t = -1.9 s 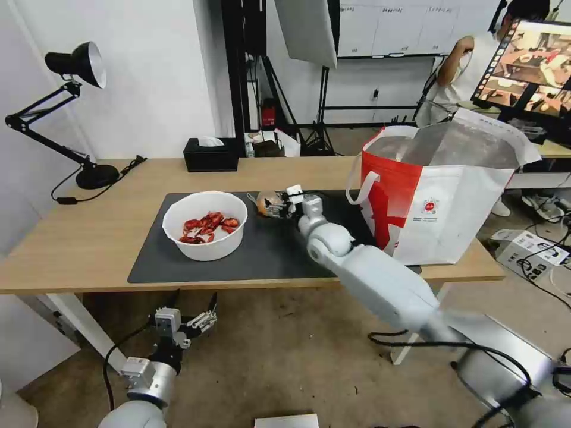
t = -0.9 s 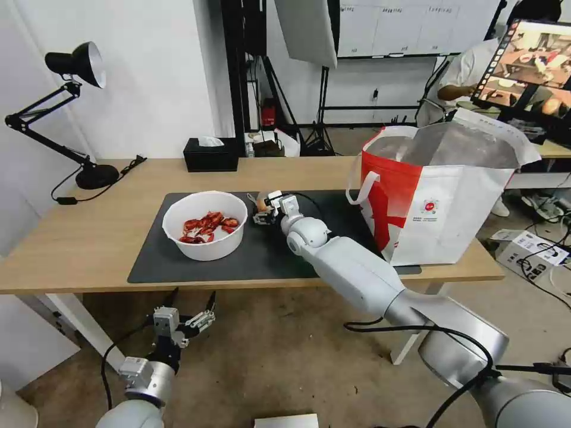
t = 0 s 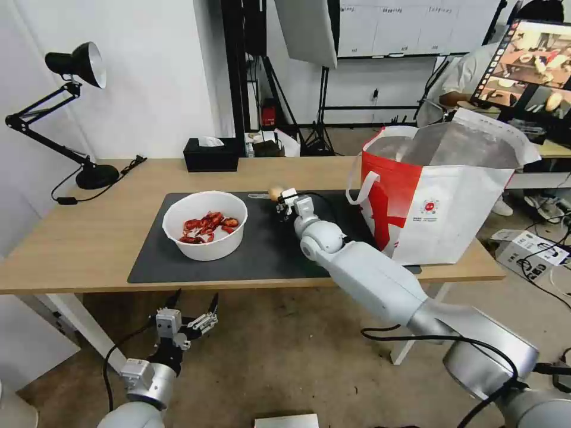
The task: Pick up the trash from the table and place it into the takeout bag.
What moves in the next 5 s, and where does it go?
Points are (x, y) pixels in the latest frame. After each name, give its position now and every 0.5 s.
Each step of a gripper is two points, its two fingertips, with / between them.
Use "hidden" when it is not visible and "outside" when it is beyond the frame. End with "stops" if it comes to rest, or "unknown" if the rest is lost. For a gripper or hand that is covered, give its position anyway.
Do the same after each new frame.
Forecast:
small clear plastic cup with tan contents: (278, 193) (302, 155) (357, 138) (412, 121) (456, 107) hidden hidden hidden hidden hidden hidden
robot's right gripper: (280, 203)/(276, 205) (305, 162)/(303, 163) (381, 117)/(378, 118) (432, 97)/(429, 97) (457, 128)/(443, 129) (472, 128)/(431, 129) (479, 125)/(428, 125) (419, 132)/(374, 138) (383, 193)/(344, 205) (396, 262)/(356, 269) (396, 280)/(356, 286)

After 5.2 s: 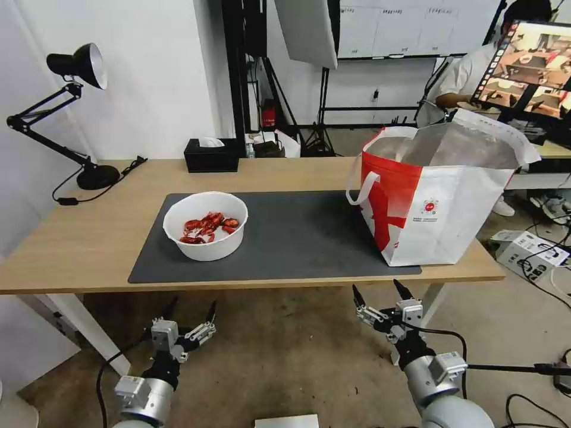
robot's left gripper: (176, 300)/(216, 303) (175, 301)/(215, 304) (175, 299)/(215, 303) (174, 295)/(214, 299) (146, 244)/(187, 248) (137, 216)/(174, 216) (138, 219)/(169, 212) (148, 217)/(178, 211) (157, 217)/(188, 212) (163, 222)/(187, 218) (173, 219)/(181, 218)

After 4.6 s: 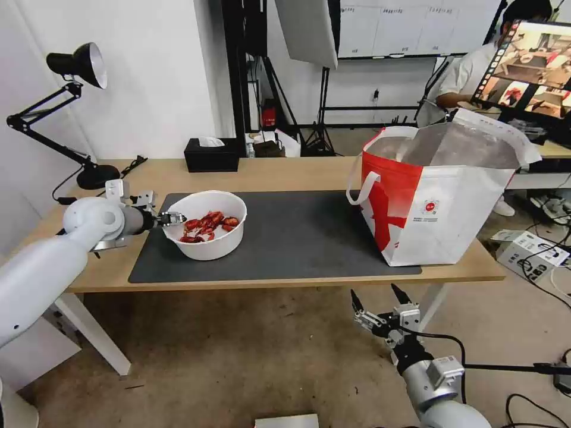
white bowl with crayfish shells: (205, 225) (207, 223) (225, 203) (269, 140) (353, 84) (434, 80) (444, 105) (448, 123) (459, 137) (450, 149) (437, 155)
robot's left gripper: (165, 222)/(186, 219) (178, 218)/(181, 218) (192, 191)/(192, 191) (225, 128)/(225, 128) (305, 72)/(305, 72) (398, 60)/(399, 60) (398, 92)/(398, 92) (412, 96)/(412, 96) (425, 109)/(425, 109) (435, 108)/(442, 112) (431, 101)/(461, 113)

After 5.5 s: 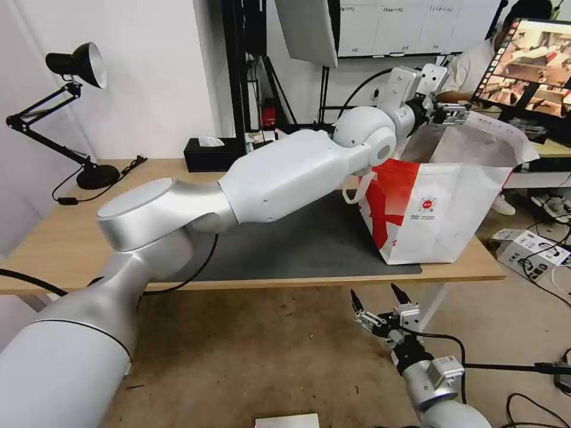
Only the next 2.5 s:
robot's left gripper: (425, 92)/(469, 108) (399, 88)/(442, 104) (350, 114)/(390, 130) (261, 153)/(297, 165) (195, 203)/(234, 213) (162, 253)/(203, 257)

